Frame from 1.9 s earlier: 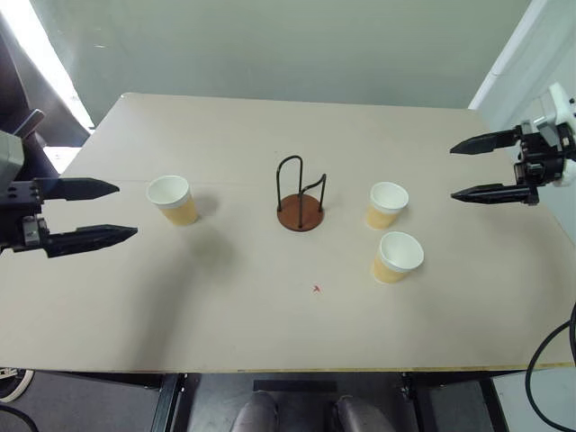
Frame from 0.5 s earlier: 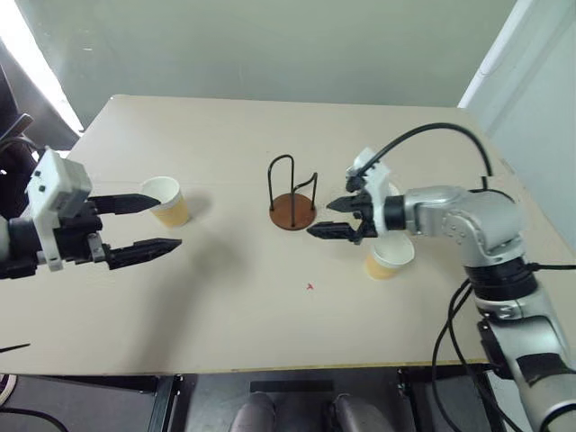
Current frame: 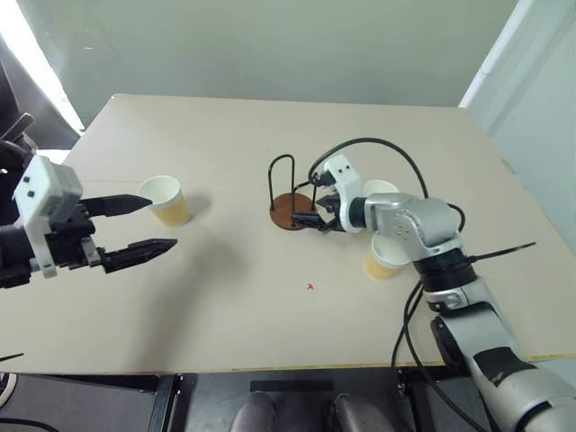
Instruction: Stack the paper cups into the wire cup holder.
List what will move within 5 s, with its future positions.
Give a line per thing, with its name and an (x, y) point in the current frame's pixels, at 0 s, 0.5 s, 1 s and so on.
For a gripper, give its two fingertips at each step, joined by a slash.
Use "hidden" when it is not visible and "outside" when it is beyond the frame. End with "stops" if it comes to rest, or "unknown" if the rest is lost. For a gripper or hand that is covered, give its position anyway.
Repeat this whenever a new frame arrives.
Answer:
wire cup holder with wooden base: (293, 196) (291, 193) (286, 190) (296, 230) (305, 270) (305, 282) stops
yellow and white paper cup: (389, 255) (389, 255) (389, 255) (389, 255) (389, 255) (385, 254) (383, 254) (383, 254) (383, 254) (383, 254) (369, 236)
left gripper: (153, 202)/(177, 240) (146, 200)/(173, 239) (144, 200)/(172, 239) (169, 201)/(191, 243) (195, 201)/(210, 247) (217, 241)/(221, 292) (227, 262)/(225, 314) (225, 252)/(224, 301) (229, 251)/(229, 298) (219, 247)/(225, 293) (216, 243)/(223, 289)
right gripper: (315, 202)/(291, 217) (301, 179)/(275, 191) (286, 185)/(293, 193) (303, 222)/(307, 229) (320, 259)/(320, 265) (321, 272)/(320, 277) (330, 272)/(327, 304) (400, 239)/(413, 294) (387, 246)/(394, 290) (380, 255)/(384, 274) (376, 239)/(372, 251)

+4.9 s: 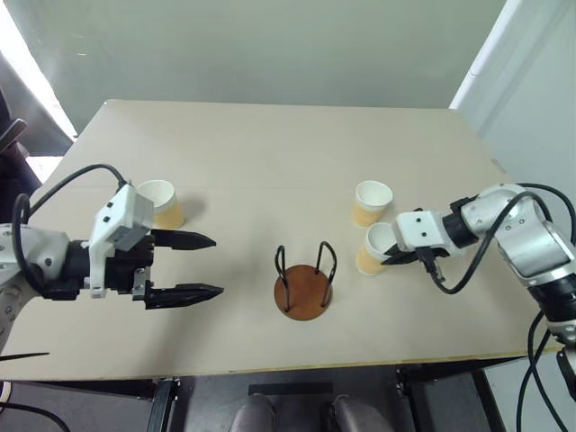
yellow and white paper cup: (381, 248) (322, 185) (312, 239) (309, 268) (308, 274) stops
yellow and white paper cup: (372, 203) (372, 203) (369, 203) (369, 203) (369, 203) (369, 203) (357, 181) (339, 180) (322, 216) (313, 236) (306, 255)
left gripper: (217, 244)/(224, 290) (212, 239)/(220, 284) (212, 244)/(220, 290) (210, 244)/(220, 289) (207, 242)/(218, 288) (203, 241)/(215, 287) (203, 240)/(215, 285) (198, 222)/(207, 274) (190, 204)/(196, 266) (188, 214)/(196, 274) (186, 213)/(195, 272)
right gripper: (383, 254)/(381, 263) (348, 182)/(337, 202) (334, 233)/(326, 251) (317, 214)/(333, 259) (352, 197)/(359, 236) (366, 197)/(365, 229) (363, 181)/(356, 205) (352, 183)/(343, 203) (336, 221)/(331, 241) (324, 244)/(323, 259) (307, 241)/(331, 273)

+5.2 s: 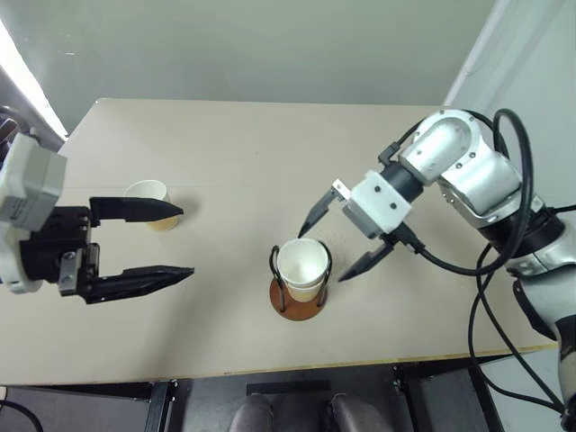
wire cup holder with wooden base: (300, 283) (301, 284) (305, 284) (305, 284) (305, 284) (312, 283) stops
yellow and white paper cup: (306, 274) (306, 274) (309, 274) (309, 274) (309, 274) (318, 274) stops
yellow and white paper cup: (303, 266) (306, 268) (309, 269) (310, 267) (310, 267) (318, 268) (318, 268) (318, 268) (318, 268) (320, 269) (316, 271)
yellow and white paper cup: (152, 205) (153, 205) (157, 203) (159, 202) (162, 201) (227, 134) (306, 194) (319, 232) (317, 239) (321, 263) (316, 265)
left gripper: (184, 212)/(194, 270) (165, 186)/(183, 237) (138, 173)/(157, 210) (167, 195)/(176, 223) (169, 204)/(174, 211) (221, 134)/(230, 146) (293, 190)/(298, 207) (308, 232)/(309, 246) (306, 242)/(305, 256) (344, 215)/(303, 263) (218, 200)/(210, 243)
right gripper: (299, 237)/(338, 281) (325, 191)/(354, 240) (427, 127)/(433, 169) (449, 118)/(461, 173) (449, 116)/(457, 172) (442, 173)/(466, 240) (439, 182)/(467, 252) (440, 184)/(466, 255) (441, 182)/(465, 253) (440, 173)/(462, 244) (419, 185)/(432, 233)

